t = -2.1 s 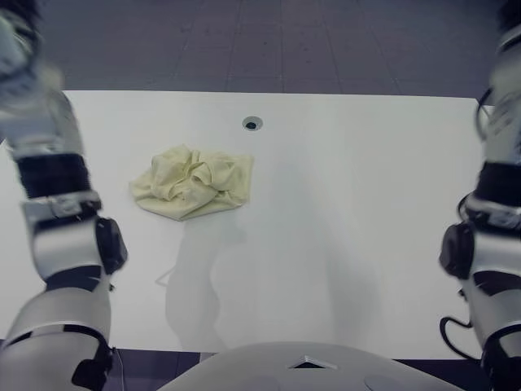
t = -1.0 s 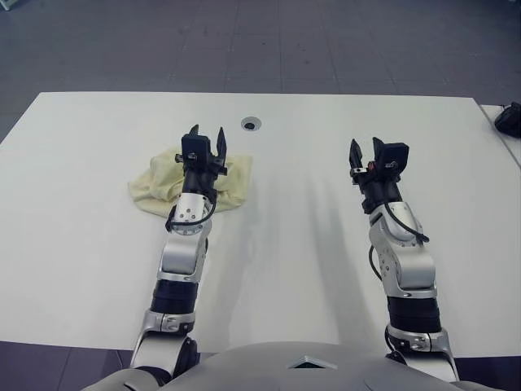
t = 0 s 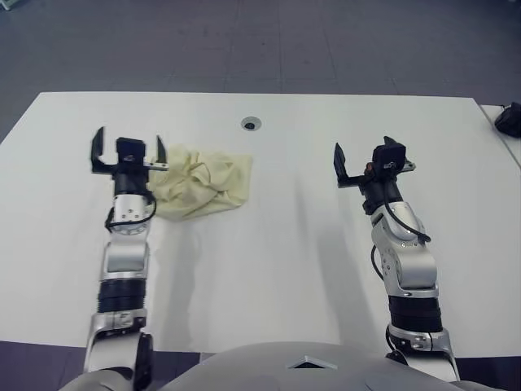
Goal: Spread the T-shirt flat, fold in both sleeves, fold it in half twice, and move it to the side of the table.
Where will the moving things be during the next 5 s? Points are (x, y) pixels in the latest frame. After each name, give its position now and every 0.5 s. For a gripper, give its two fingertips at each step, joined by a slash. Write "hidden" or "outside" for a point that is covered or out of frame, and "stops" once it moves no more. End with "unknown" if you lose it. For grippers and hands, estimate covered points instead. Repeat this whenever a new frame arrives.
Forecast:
pale yellow T-shirt: (194, 183) (254, 189) (280, 191) (283, 191) (287, 191) (295, 188) (295, 185) (294, 185) (294, 184) (294, 160) (289, 97)
left gripper: (103, 126)/(158, 135) (185, 144)/(220, 168) (216, 149)/(243, 180) (212, 146)/(240, 177) (217, 148)/(244, 180) (261, 169)/(270, 203) (275, 178)/(282, 203) (276, 181)/(283, 202) (272, 181)/(277, 194) (257, 135)/(259, 139) (240, 63)/(241, 68)
right gripper: (337, 143)/(385, 136) (330, 165)/(375, 145) (325, 178)/(358, 157) (321, 185)/(338, 172) (319, 184)/(323, 176) (325, 145)/(327, 139) (322, 131)/(324, 125) (320, 129)/(322, 122) (323, 129)/(324, 122) (336, 97)/(339, 89) (351, 48)/(356, 39)

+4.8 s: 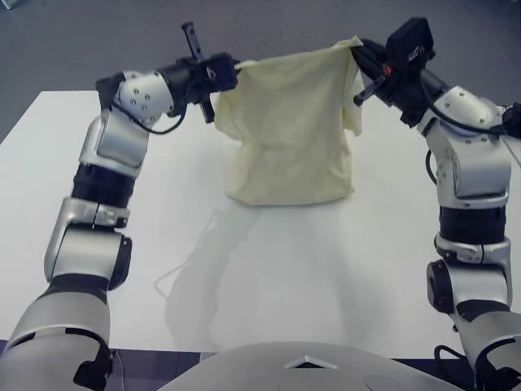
pale yellow T-shirt: (291, 125) (286, 55) (299, 70) (295, 185) (300, 263) (300, 270) (300, 270) (295, 260) (290, 250) (286, 243) (282, 239)
left gripper: (240, 63)/(241, 68) outside (228, 39)/(229, 43) (234, 220)/(233, 224) (234, 296)/(228, 313) (236, 155)/(244, 186) (252, 143)/(267, 182) (241, 135)/(254, 174) (230, 126)/(241, 166) (212, 127)/(227, 165) (182, 142)/(209, 173)
right gripper: (351, 48)/(356, 39) outside outside (354, 243)/(360, 235) (377, 323)/(373, 308) (335, 165)/(355, 144) (322, 169)/(352, 145) (320, 166)/(348, 141) (318, 163)/(345, 136) (323, 158)/(351, 132) (336, 148)/(371, 129)

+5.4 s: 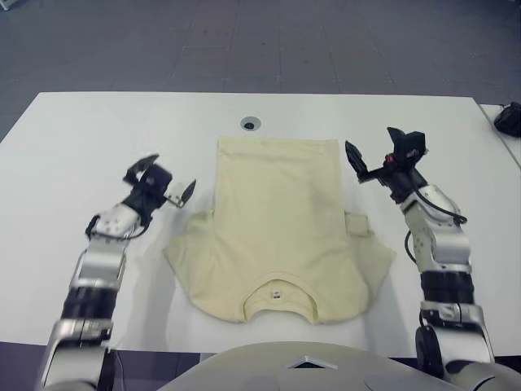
left gripper: (159, 155)/(195, 180) (133, 241)/(178, 253) (145, 255)/(184, 261) (166, 246)/(188, 247) (179, 248)/(182, 249) (212, 241)/(215, 242) (245, 238)/(249, 239) (245, 236)/(254, 243) (200, 234)/(216, 262) (191, 238)/(205, 275) (194, 244)/(204, 285)
right gripper: (346, 141)/(388, 127) (387, 248)/(427, 253) (380, 252)/(399, 255) (380, 254)/(384, 255) (381, 250)/(384, 249) (347, 245)/(352, 244) (315, 244)/(323, 242) (314, 243)/(324, 236) (356, 262)/(375, 233) (363, 270)/(382, 233) (359, 274)/(374, 233)

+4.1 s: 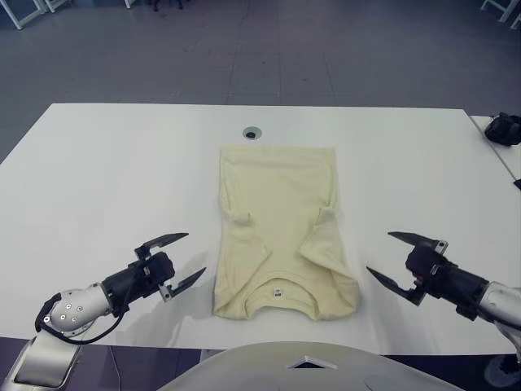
left gripper: (189, 234)/(206, 267) (192, 239)/(205, 277) (195, 245)/(204, 287) (198, 251)/(203, 297) (216, 260)/(215, 302) (226, 265)/(223, 304) (228, 261)/(225, 302) (230, 256)/(227, 296) (230, 267)/(226, 295) (232, 274)/(228, 290) (235, 260)/(232, 269)
right gripper: (366, 266)/(388, 233) (362, 271)/(380, 233) (358, 275)/(373, 234) (354, 279)/(366, 234) (341, 296)/(351, 250) (335, 312)/(346, 266) (333, 314)/(348, 270) (336, 311)/(351, 267) (346, 318)/(363, 274) (343, 314)/(359, 271) (343, 314)/(360, 271)

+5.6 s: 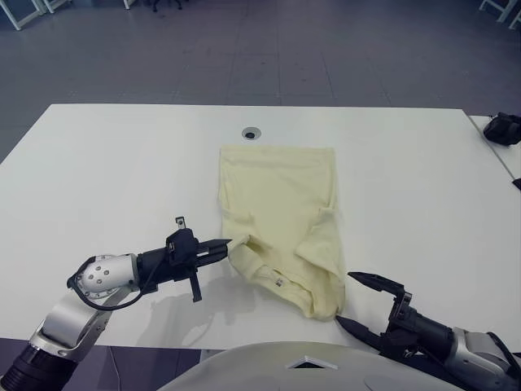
left gripper: (233, 239)/(231, 248) (231, 242)/(229, 251) (229, 245)/(227, 254) (230, 244)/(229, 253) (231, 244)/(230, 253) (231, 244)/(229, 253) (230, 244)/(229, 253) (230, 244)/(228, 253) (226, 249)/(225, 258) (222, 244)/(221, 252) (220, 241)/(219, 249)
right gripper: (335, 315)/(347, 273) (339, 302)/(351, 259) (352, 302)/(363, 263) (344, 310)/(346, 269) (335, 309)/(336, 267) (330, 308)/(332, 272) (330, 312)/(329, 284) (330, 315)/(327, 297) (334, 333)/(349, 301) (325, 319)/(347, 284) (316, 316)/(334, 294)

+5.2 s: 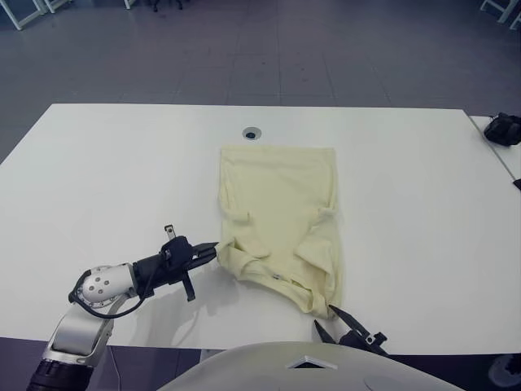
pale yellow T-shirt: (282, 225) (282, 225) (282, 226) (285, 228) (287, 231) (287, 231) (287, 231) (288, 231) (290, 232) stops
right gripper: (314, 319)/(329, 305) (323, 318)/(338, 306) (332, 318)/(340, 311) (348, 323)/(352, 320) (349, 296)/(358, 282) (338, 301)/(361, 271) (326, 323)/(351, 280) (315, 315)/(343, 272) (344, 298)/(380, 262) (381, 280)/(422, 252) (367, 264)/(400, 231)

